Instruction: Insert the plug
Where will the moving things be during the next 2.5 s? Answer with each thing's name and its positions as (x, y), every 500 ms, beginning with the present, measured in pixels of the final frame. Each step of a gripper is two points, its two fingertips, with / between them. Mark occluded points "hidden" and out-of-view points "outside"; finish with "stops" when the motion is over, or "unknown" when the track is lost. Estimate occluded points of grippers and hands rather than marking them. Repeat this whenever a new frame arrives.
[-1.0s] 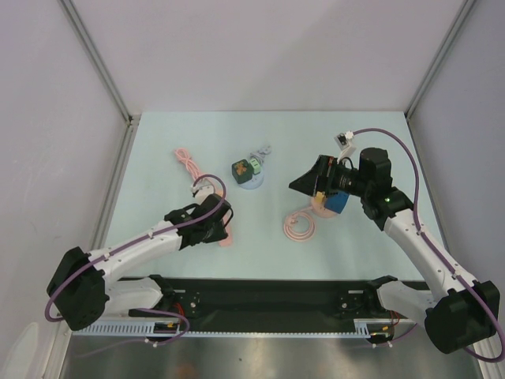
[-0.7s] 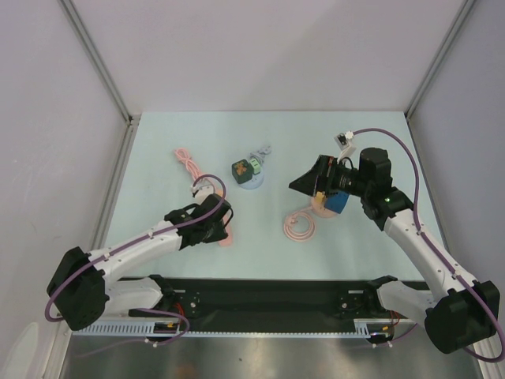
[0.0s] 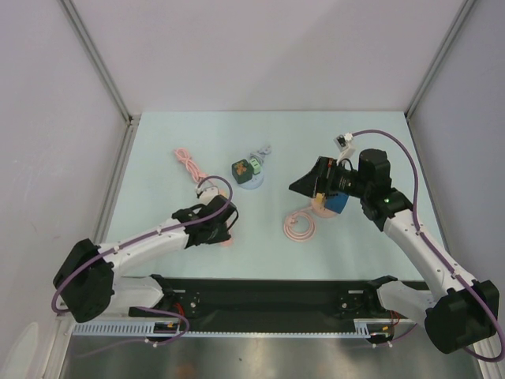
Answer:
robot's left gripper: (219, 238)/(225, 236) (217, 240)/(228, 238) (212, 249)/(232, 246) (215, 217)/(244, 215) (205, 175)/(233, 180) (197, 180)/(224, 188)
robot's right gripper: (291, 185)/(305, 185) (291, 186)/(305, 185) (291, 185)/(306, 185) (294, 185)/(310, 186) (305, 174)/(325, 175) (314, 173)/(335, 174)

